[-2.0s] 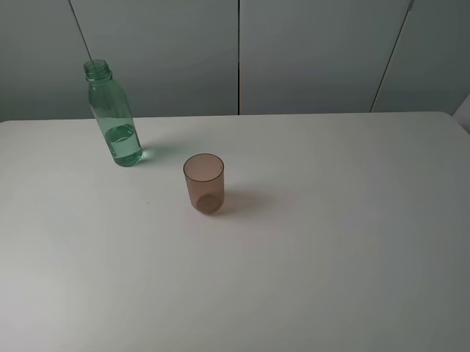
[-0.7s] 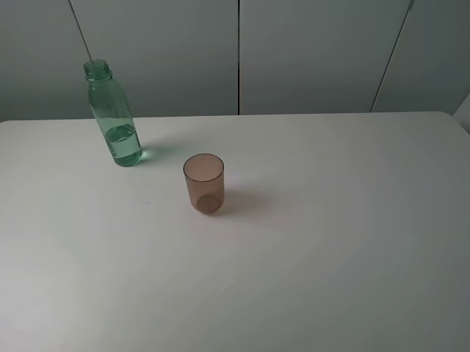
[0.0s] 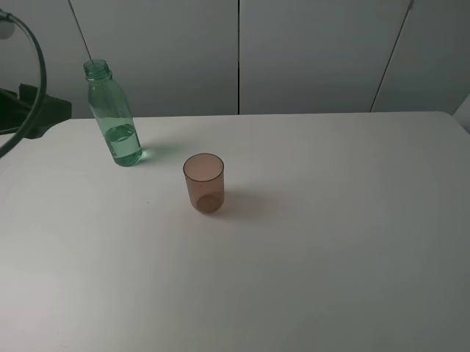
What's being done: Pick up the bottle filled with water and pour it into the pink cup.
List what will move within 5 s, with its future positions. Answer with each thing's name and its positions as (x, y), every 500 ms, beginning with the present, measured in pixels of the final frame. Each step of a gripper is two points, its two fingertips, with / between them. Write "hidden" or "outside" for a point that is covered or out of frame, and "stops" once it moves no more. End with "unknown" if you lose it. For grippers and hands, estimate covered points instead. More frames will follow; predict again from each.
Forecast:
black robot gripper: (71, 110)/(33, 97) (85, 126)/(44, 114) (99, 142)/(56, 132) (111, 152)/(66, 142) (107, 135)/(65, 120) (114, 127)/(74, 108) (127, 129)/(90, 112) (135, 127)/(100, 111) (143, 123)/(109, 108) (145, 120)/(112, 106) (146, 118)/(118, 106)

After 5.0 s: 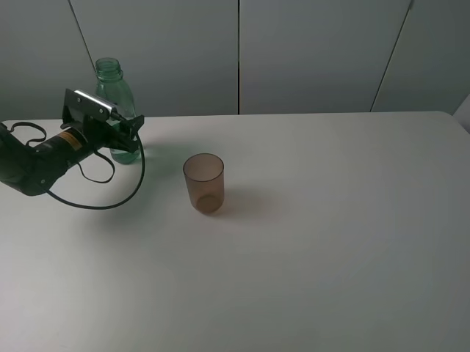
green transparent bottle: (117, 113) (145, 100) (173, 86) (196, 79) (201, 96) (205, 109) (204, 103) (201, 99) (201, 100) (201, 100) (201, 95)
black robot gripper: (144, 118)/(115, 107) (169, 112)/(146, 92) (194, 105)/(177, 77) (214, 102)/(204, 67) (213, 111)/(213, 78) (212, 118)/(221, 86) (212, 109)/(222, 80) (209, 104)/(222, 80) (209, 103)/(222, 83) (209, 101)/(222, 84) (210, 95)/(222, 78)

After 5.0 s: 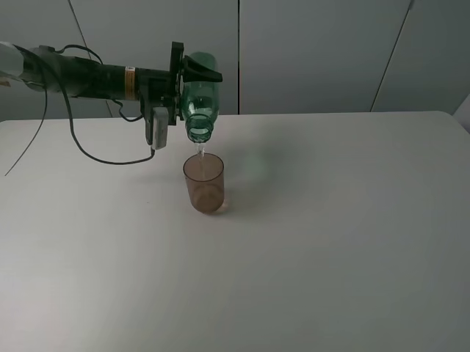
green transparent bottle: (201, 95) (205, 94) (205, 92) (205, 86) (205, 78) (205, 75) (205, 73) (206, 84) (189, 89) (152, 83) (115, 77)
black robot gripper: (210, 95)/(222, 78) (214, 92)/(227, 76) (214, 89)/(227, 73) (215, 84)/(227, 69) (216, 75)/(228, 61) (216, 72)/(228, 61) (216, 69)/(228, 60) (217, 79)/(229, 69) (203, 86)/(207, 76) (172, 84)/(162, 75) (142, 81)/(117, 74)

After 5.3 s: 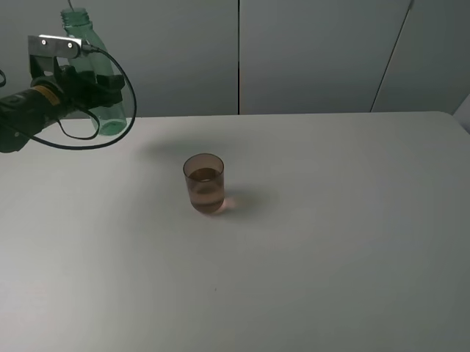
green transparent bottle: (95, 73) (77, 86) (66, 100) (72, 104) (87, 110) stops
black robot gripper: (125, 80)/(91, 74) (109, 94)/(69, 89) (98, 107)/(58, 103) (102, 107)/(65, 104) (114, 113)/(81, 110) (116, 119)/(78, 114) (118, 125)/(76, 118) (114, 129)/(68, 121) (83, 127)/(39, 120) (52, 125)/(10, 118) outside

